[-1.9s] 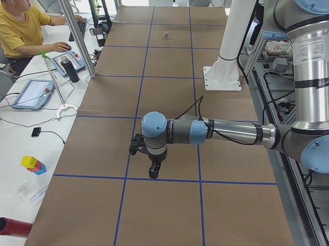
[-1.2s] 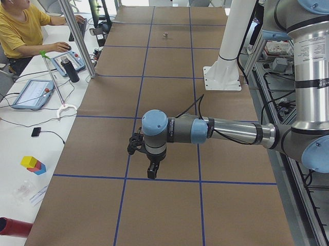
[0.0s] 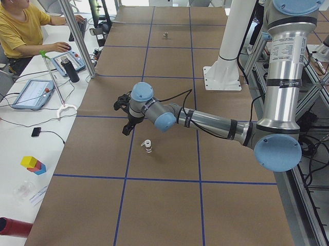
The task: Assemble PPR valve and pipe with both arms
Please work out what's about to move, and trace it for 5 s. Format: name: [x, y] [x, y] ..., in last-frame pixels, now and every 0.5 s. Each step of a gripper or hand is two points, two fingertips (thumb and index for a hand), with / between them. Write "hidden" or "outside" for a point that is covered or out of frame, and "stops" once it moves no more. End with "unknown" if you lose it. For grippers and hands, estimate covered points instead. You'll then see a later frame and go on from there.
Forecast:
white PPR valve: [148, 146] [148, 146] [148, 146] [148, 146] [148, 146] [147, 141] [143, 124] [141, 107] [153, 85] [158, 75] [160, 72]
hand on the left: [67, 45]/[71, 48] [67, 45]/[71, 48] [67, 45]/[71, 48] [67, 45]/[71, 48] [67, 45]/[71, 48] [67, 45]/[71, 48] [67, 45]/[71, 48] [66, 45]/[70, 47] [64, 43]/[68, 44] [62, 42]/[67, 40] [59, 39]/[64, 36]
hand on the right: [80, 21]/[84, 21] [72, 25]/[76, 25] [63, 28]/[66, 29] [53, 30]/[54, 32] [43, 33]/[42, 34] [36, 34]/[34, 37] [37, 34]/[35, 37] [38, 35]/[37, 38] [38, 38]/[37, 43] [35, 39]/[35, 44] [34, 39]/[36, 44]
robot's left gripper: [127, 134]/[138, 122] [140, 147]/[148, 135] [144, 148]/[152, 137] [145, 148]/[152, 138] [145, 146]/[150, 140] [146, 146]/[150, 142] [143, 134]/[147, 130] [138, 106]/[141, 102] [152, 83]/[153, 79] [159, 71]/[159, 68] [160, 71]/[159, 68]

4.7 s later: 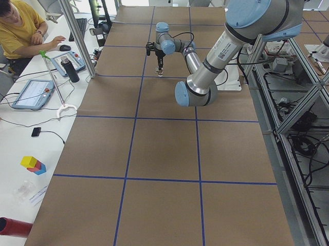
hand on the left: [61, 41]/[66, 38] [57, 38]/[62, 35] [54, 34]/[59, 31] [55, 35]/[60, 32] [58, 38]/[62, 35] [52, 38]/[54, 35] [39, 36]/[38, 32] [26, 34]/[23, 29] [23, 39]/[23, 35] [20, 43]/[22, 42] outside
hand on the right: [33, 39]/[34, 45] [35, 39]/[38, 44] [38, 39]/[42, 44] [44, 33]/[49, 36] [51, 27]/[56, 26] [48, 27]/[51, 27] [36, 32]/[35, 35] [25, 38]/[21, 43] [29, 40]/[28, 45] [34, 43]/[34, 46] [37, 44]/[38, 47]
robot's left gripper: [160, 70]/[159, 67] [160, 72]/[159, 68] [160, 72]/[160, 68] [160, 71]/[160, 64] [157, 76]/[161, 68] [142, 98]/[151, 90] [127, 149]/[137, 135] [132, 177]/[140, 159] [134, 179]/[142, 160] stops
robot's right gripper: [169, 4]/[168, 1] [169, 5]/[168, 1] [169, 5]/[168, 1] [169, 5]/[168, 1] [169, 5]/[167, 1] [165, 11]/[165, 7] [165, 15]/[166, 12] [168, 22]/[168, 18] [166, 32]/[166, 27] [163, 36]/[163, 31] [165, 37]/[164, 33]

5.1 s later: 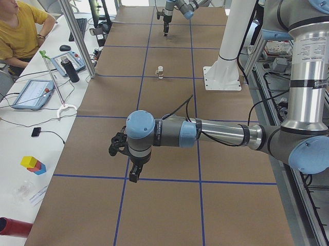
small metal pipe fitting: [166, 35] [166, 35] [166, 35] [166, 35] [166, 35] [163, 37] [160, 41] [161, 49] [162, 57] [161, 61] [161, 62]
robot's left gripper: [136, 179]/[144, 160] [135, 179]/[143, 160] [135, 179]/[143, 160] [135, 179]/[143, 160] [135, 179]/[143, 160] [136, 180]/[144, 161] [138, 181]/[145, 162] [141, 183]/[148, 164] [141, 184]/[148, 164] [141, 184]/[148, 165] [143, 185]/[150, 166]
robot's right gripper: [165, 37]/[165, 34] [166, 38]/[165, 35] [166, 37]/[166, 34] [166, 37]/[166, 35] [166, 37]/[166, 35] [165, 37]/[165, 35] [160, 41]/[160, 40] [162, 50]/[162, 48] [161, 58]/[162, 56] [159, 61]/[160, 59] [158, 63]/[158, 61]

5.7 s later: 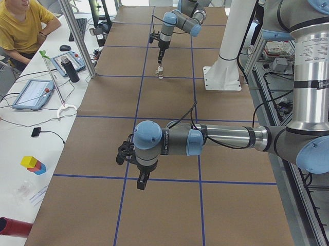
hand on the left: outside outside outside outside outside outside outside outside [34, 45]/[38, 48] [31, 48]/[35, 52] [27, 52]/[32, 55]
hand on the right: [38, 40]/[40, 44] [38, 40]/[40, 44] [38, 40]/[40, 44] [38, 40]/[40, 44] [38, 40]/[40, 44] [38, 40]/[40, 44] [37, 41]/[39, 45] [31, 43]/[33, 48] [24, 45]/[26, 51] [18, 48]/[20, 54] [12, 51]/[14, 56]
robot's right gripper: [159, 64]/[159, 62] [159, 64]/[159, 62] [159, 65]/[160, 63] [159, 65]/[160, 63] [159, 66]/[160, 64] [159, 67]/[160, 61] [153, 61]/[156, 54] [141, 39]/[143, 34] [139, 19]/[138, 13] [149, 13]/[147, 8] [161, 5]/[159, 0]

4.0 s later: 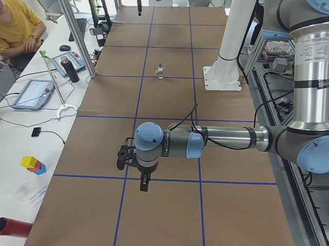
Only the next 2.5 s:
hand on the left: [34, 45]/[38, 48] [31, 48]/[35, 52] [27, 52]/[32, 55] [24, 54]/[29, 58] [23, 56]/[28, 59] [22, 57]/[26, 60]
hand on the right: [24, 45]/[26, 51] [18, 48]/[20, 54] [12, 51]/[13, 57] [9, 53]/[10, 59] [10, 55]/[10, 60] [10, 56]/[10, 61]
robot's left gripper: [145, 187]/[148, 167] [142, 187]/[147, 168] [144, 191]/[148, 171] [144, 191]/[148, 171] [149, 193]/[152, 174] [150, 194]/[153, 174]
robot's right gripper: [139, 18]/[139, 13] [149, 12]/[148, 7] [161, 5]/[160, 0] [163, 0]/outside [164, 0]/outside [165, 1]/outside

